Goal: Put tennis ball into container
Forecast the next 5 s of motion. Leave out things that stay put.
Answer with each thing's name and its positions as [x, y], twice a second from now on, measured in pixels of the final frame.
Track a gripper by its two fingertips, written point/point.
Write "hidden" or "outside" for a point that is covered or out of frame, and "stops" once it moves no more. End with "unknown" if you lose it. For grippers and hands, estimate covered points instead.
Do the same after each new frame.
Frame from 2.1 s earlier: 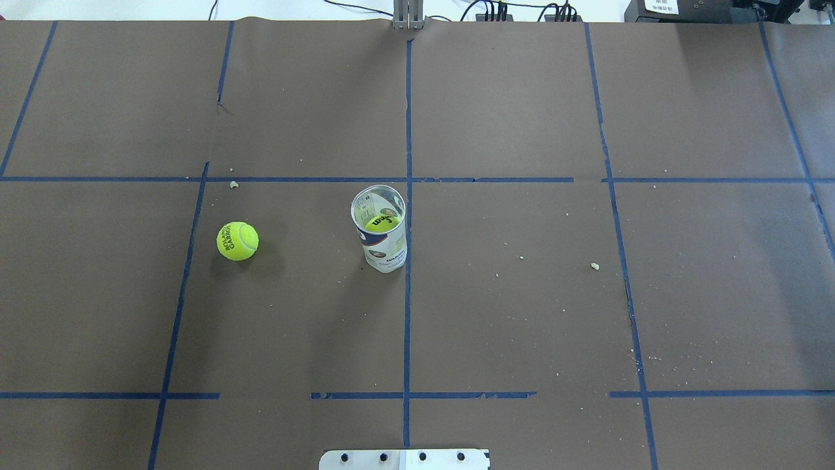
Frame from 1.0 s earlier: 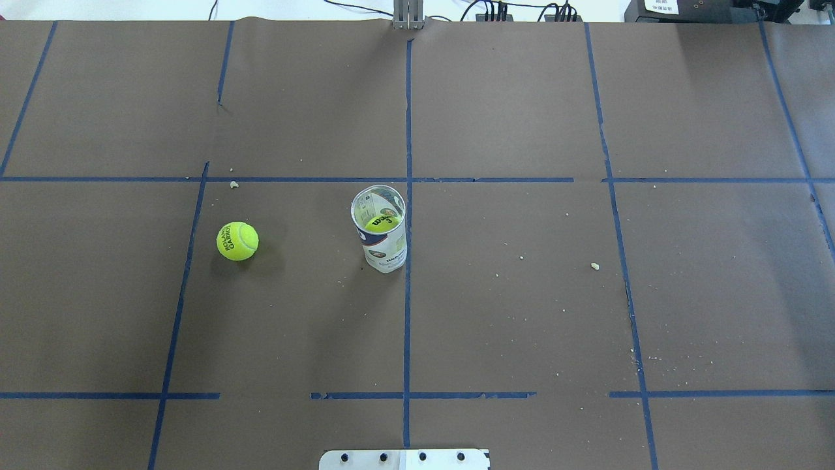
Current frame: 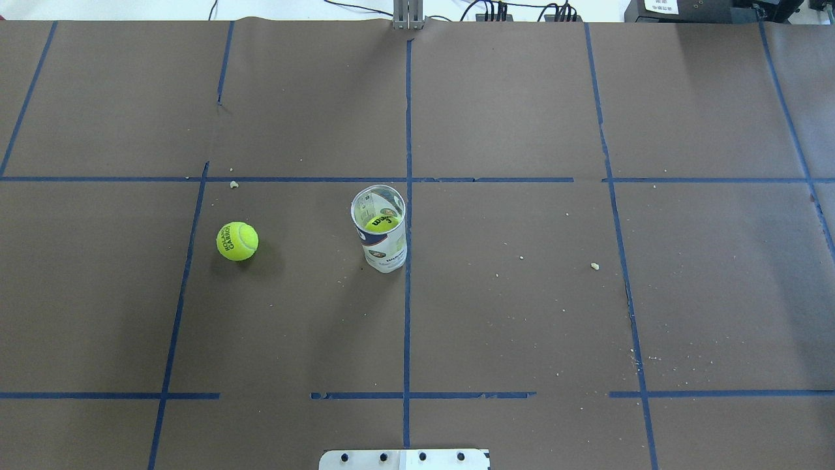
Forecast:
yellow tennis ball: [237, 242] [237, 242] [237, 242] [237, 242] [237, 242] [237, 242] [237, 242] [238, 241] [237, 235] [229, 220] [255, 206]
robot's left gripper: outside [3, 143]/[56, 144] [121, 167]/[175, 163] [177, 202]/[229, 196] [201, 225]/[250, 219] [211, 238]/[258, 232] [212, 244]/[260, 239] [217, 245]/[264, 240] [227, 245]/[260, 241] [222, 236]/[257, 232] [205, 191]/[247, 184]

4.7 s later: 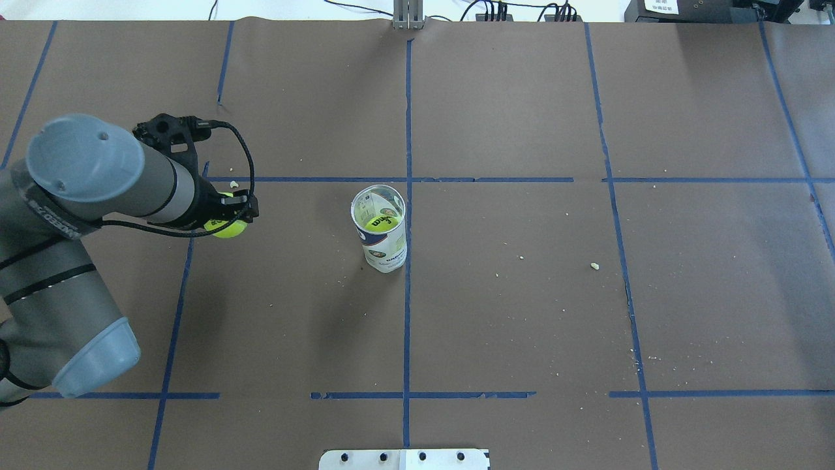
yellow tennis ball: [226, 215] [269, 201] [312, 186] [355, 171] [378, 203] [380, 210] stops
robot's left gripper: [212, 223]/[249, 218] [217, 186]/[260, 178] [281, 176]/[326, 163] [347, 189]/[390, 176] [356, 209]/[399, 196] [353, 209]/[401, 196] [346, 209]/[408, 192] [313, 207]/[377, 195] [171, 129]/[235, 134] outside/[38, 108] outside

